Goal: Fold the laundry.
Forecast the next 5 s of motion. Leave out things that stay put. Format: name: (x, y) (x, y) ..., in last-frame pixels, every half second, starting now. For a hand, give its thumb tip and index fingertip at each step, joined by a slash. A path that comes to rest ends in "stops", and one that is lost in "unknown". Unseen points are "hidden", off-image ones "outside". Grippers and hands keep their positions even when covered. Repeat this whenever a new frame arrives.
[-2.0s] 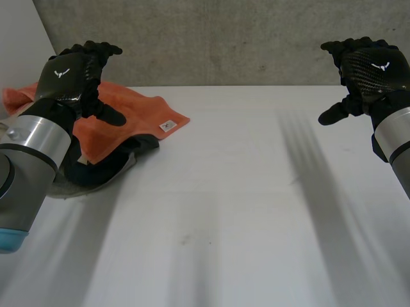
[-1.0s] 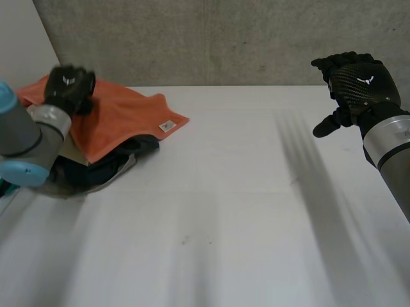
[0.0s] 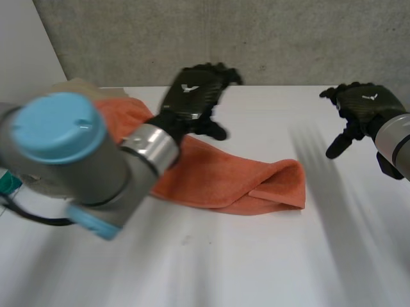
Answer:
orange towel: (179, 163) (180, 163) (196, 150) (233, 118) (245, 122) (250, 163) (253, 176) (257, 180) (256, 180) (246, 172) (237, 164)
left robot hand: (224, 136)/(241, 82) (119, 154)/(135, 121) (125, 134)/(137, 116) (148, 76)/(155, 57) (170, 120)/(178, 101) (177, 152)/(183, 136) (165, 158)/(173, 143) (150, 159)/(161, 147) (139, 166)/(151, 152) (134, 182)/(145, 160) (129, 198)/(139, 168)
right robot hand: (329, 155)/(321, 95) (289, 198)/(268, 153) (299, 158)/(284, 131) (347, 80)/(334, 51) (329, 130)/(316, 109) (334, 177)/(324, 150) (361, 168)/(352, 146) (392, 147)/(383, 135) (404, 140)/(395, 133) (389, 153)/(381, 145) (374, 167)/(366, 158)

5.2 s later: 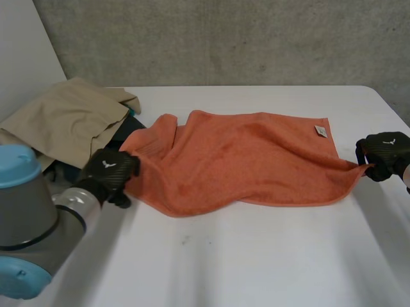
orange towel: (233, 161) (241, 161) (248, 161) (251, 154) (263, 167) (274, 65) (274, 79) (272, 130) (271, 180) (267, 188) (272, 187)
left robot hand: (127, 205)/(137, 171) (131, 191)/(148, 159) (159, 177)/(176, 149) (148, 133)/(158, 113) (109, 164)/(119, 146) (102, 44)/(107, 31) (115, 56)/(120, 43) (131, 112)/(138, 98) (147, 168)/(157, 152) (151, 164)/(165, 139) (153, 157)/(170, 123)
right robot hand: (368, 172)/(361, 162) (366, 177)/(359, 167) (364, 182)/(357, 172) (383, 165)/(377, 155) outside outside outside outside (409, 157)/(399, 136) (401, 159)/(390, 122) (395, 160)/(382, 112)

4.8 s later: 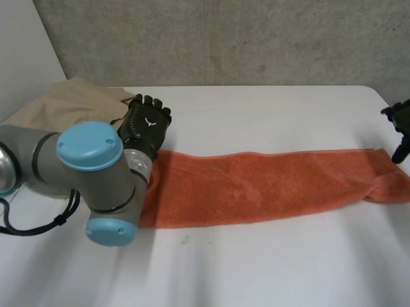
orange towel: (264, 186) (285, 189) (296, 190) (277, 191) (259, 192) (246, 196) (244, 199) (243, 199) (240, 197) (257, 173) (269, 159)
left robot hand: (152, 152)/(169, 120) (154, 164)/(170, 127) (146, 168)/(163, 125) (158, 168)/(176, 121) (170, 169)/(189, 116) (185, 155)/(203, 90) (213, 213)/(223, 154) (225, 186)/(255, 119) (236, 185)/(277, 115) (243, 180)/(289, 107) (244, 177)/(290, 105)
right robot hand: (395, 160)/(382, 112) outside (334, 142)/(315, 116) (306, 160)/(285, 136) (277, 178)/(255, 156) (269, 174)/(252, 120) (271, 208)/(253, 156) (296, 214)/(288, 161) (278, 216)/(269, 176) (310, 159)/(304, 134) (325, 131)/(321, 106)

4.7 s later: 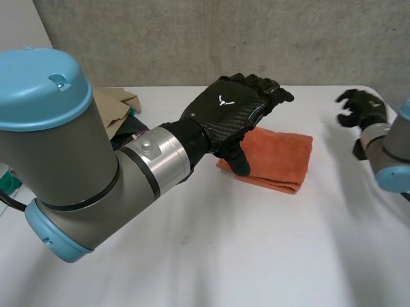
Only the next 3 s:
orange towel: (269, 159) (269, 159) (280, 154) (333, 130) (370, 125) (378, 126) (378, 127)
left robot hand: (245, 173)/(291, 98) (244, 180)/(289, 109) (243, 186)/(287, 117) (242, 185)/(287, 115) (248, 187)/(295, 115) (205, 130)/(234, 52) (97, 132)/(109, 95)
right robot hand: (340, 120)/(337, 100) (316, 139)/(311, 109) (307, 149)/(302, 114) (358, 122)/(364, 103) (382, 127)/(403, 107) (379, 90)/(385, 34) (329, 171)/(301, 119)

